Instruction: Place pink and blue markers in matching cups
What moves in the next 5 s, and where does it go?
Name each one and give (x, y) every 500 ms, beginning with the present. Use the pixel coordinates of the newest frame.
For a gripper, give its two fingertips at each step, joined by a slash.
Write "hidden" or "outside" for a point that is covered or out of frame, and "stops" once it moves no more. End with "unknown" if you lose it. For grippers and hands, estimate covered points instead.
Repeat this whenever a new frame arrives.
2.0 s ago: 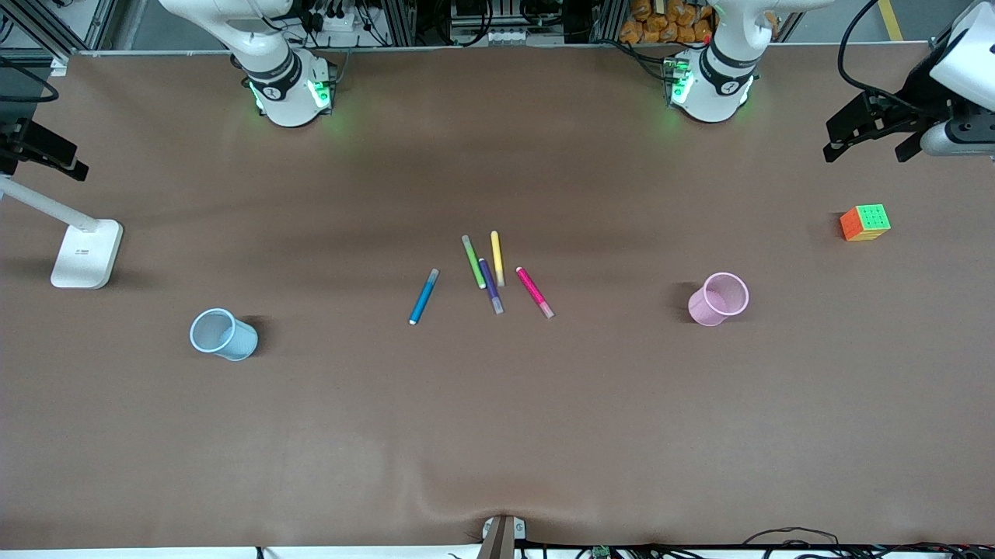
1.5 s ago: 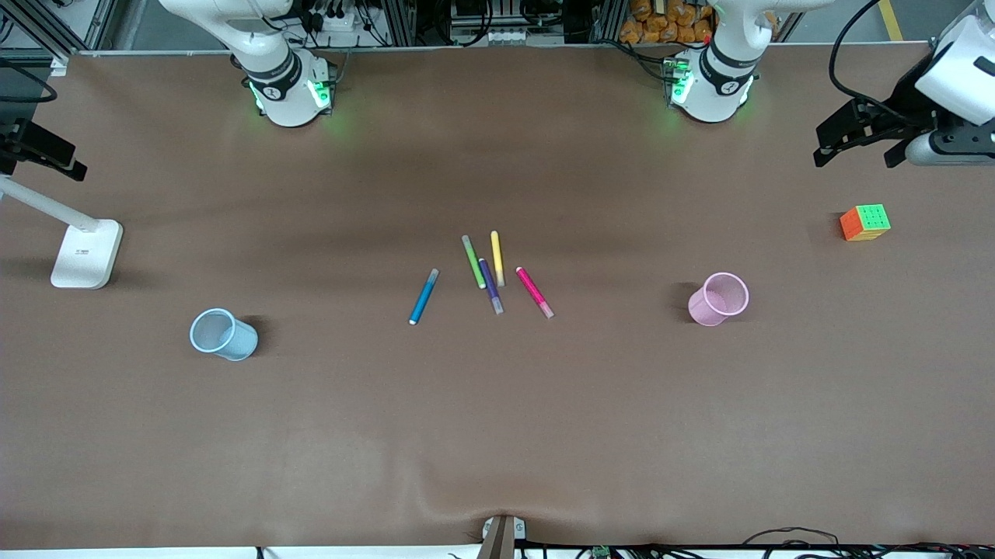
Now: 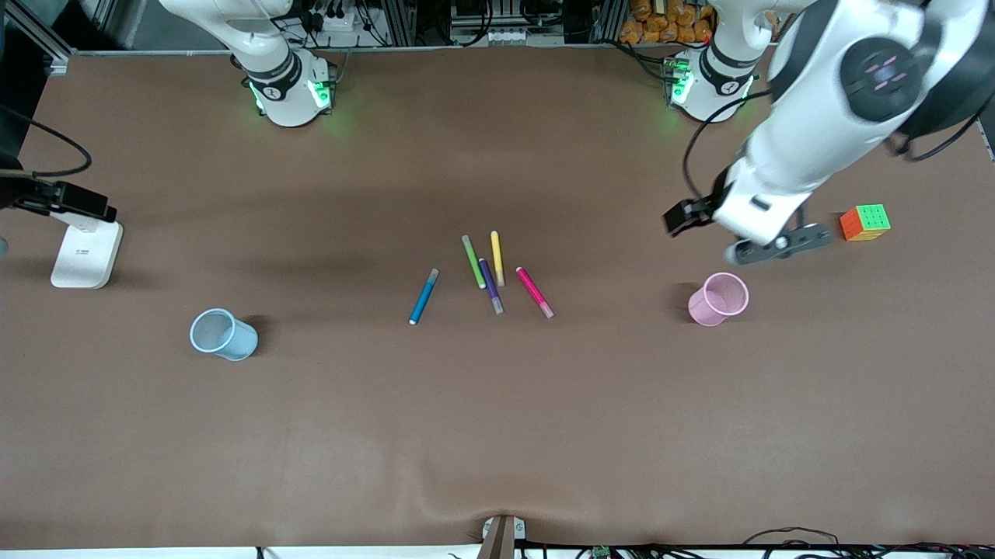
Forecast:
blue marker: (423, 297) (423, 297) (423, 297) (423, 297) (423, 297) (423, 297) (423, 297) (419, 297) (391, 303) (362, 308) (310, 315)
pink marker: (533, 292) (533, 292) (533, 292) (533, 292) (533, 292) hidden hidden hidden hidden hidden (641, 319)
robot's left gripper: (674, 235)/(728, 221) (594, 271)/(638, 250) (564, 297)/(601, 272) (538, 301)/(572, 278) (530, 301)/(562, 278) (527, 302)/(558, 280) (531, 301)/(547, 289) (538, 300)/(544, 295) (563, 316)/(568, 311) (594, 320)/(598, 313) (648, 325)/(651, 316)
robot's right gripper: (54, 211)/(113, 216) (111, 241)/(169, 243) (187, 273)/(240, 275) (255, 289)/(301, 296) (334, 302)/(378, 310) (369, 311)/(410, 319) (382, 314)/(419, 322) (402, 313)/(427, 319) (410, 317)/(417, 318) (384, 323)/(392, 325) (299, 346)/(308, 345)

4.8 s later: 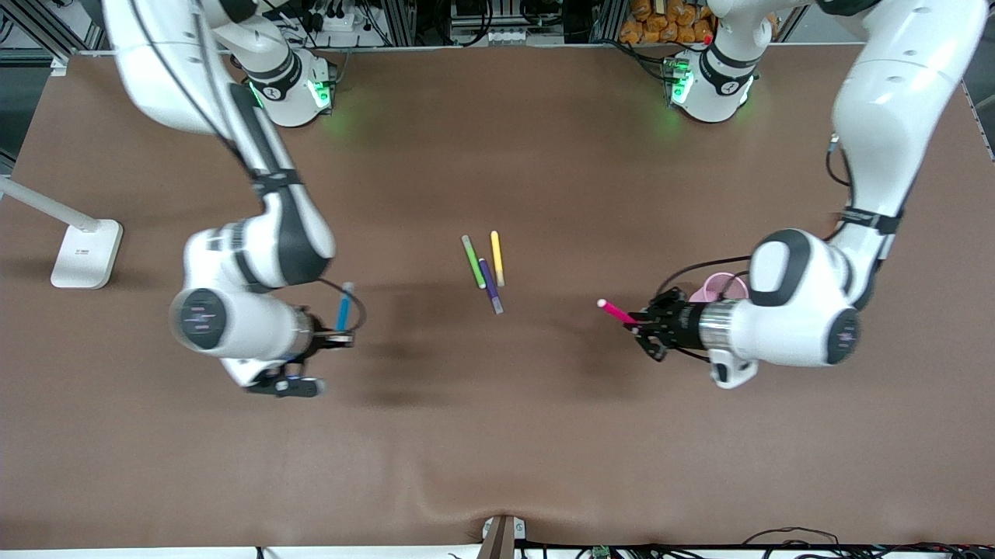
blue marker: (344, 312) (267, 321) (214, 330) (197, 344) (203, 357) (205, 354) (206, 350) (208, 345) (213, 340) (221, 337) (221, 337)
pink marker: (625, 317) (663, 315) (692, 303) (714, 298) stops
robot's left gripper: (632, 324)/(635, 316) (666, 317)/(669, 308) (693, 305)/(696, 297) (716, 302)/(719, 293) (713, 292)/(716, 284) (725, 290)/(728, 282) (723, 293)/(725, 286) (721, 295)/(723, 287) (723, 302)/(727, 285) (732, 320)/(743, 279) (744, 328)/(756, 285)
robot's right gripper: (334, 341)/(342, 341) (269, 351)/(278, 349) (209, 360)/(219, 358) (189, 374)/(198, 371) (197, 381)/(206, 377) (203, 374)/(212, 370) (199, 369)/(208, 366) (200, 364)/(209, 360) (198, 362)/(217, 355) (176, 372)/(225, 352) (133, 353)/(185, 335)

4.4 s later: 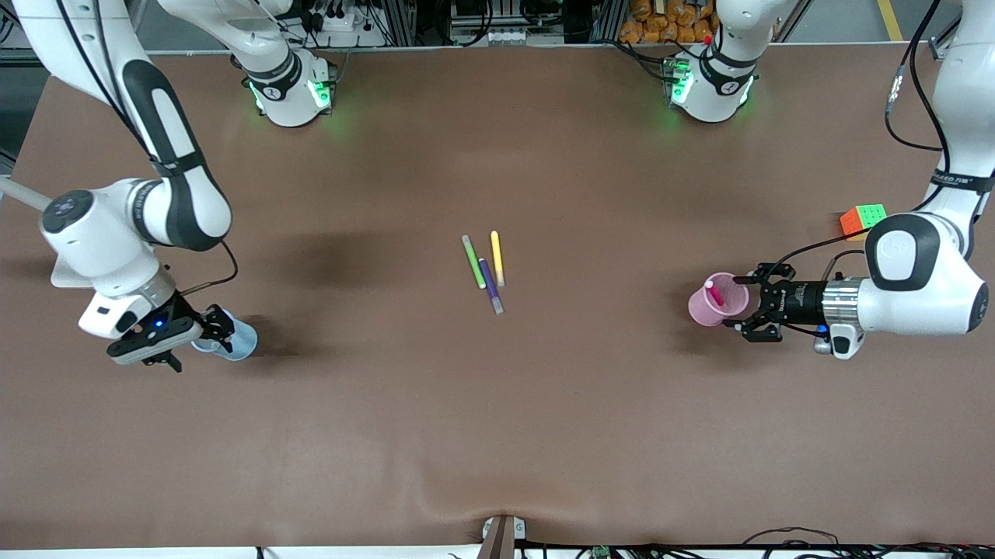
robot's left gripper: (729, 317)/(738, 279) (741, 325)/(752, 283) (764, 328)/(778, 285) (795, 313)/(827, 282) (822, 292)/(876, 278) (824, 237)/(889, 227) (827, 212)/(895, 201) (837, 209)/(907, 198) (844, 203)/(914, 193) stops
robot's right gripper: (181, 368)/(227, 351) (152, 362)/(202, 345) (77, 304)/(130, 290) (26, 193)/(89, 199) (48, 159)/(110, 171) (26, 164)/(92, 174) (32, 163)/(97, 170) (28, 169)/(93, 175) (29, 174)/(94, 180) (23, 177)/(90, 177) (22, 178)/(90, 175)

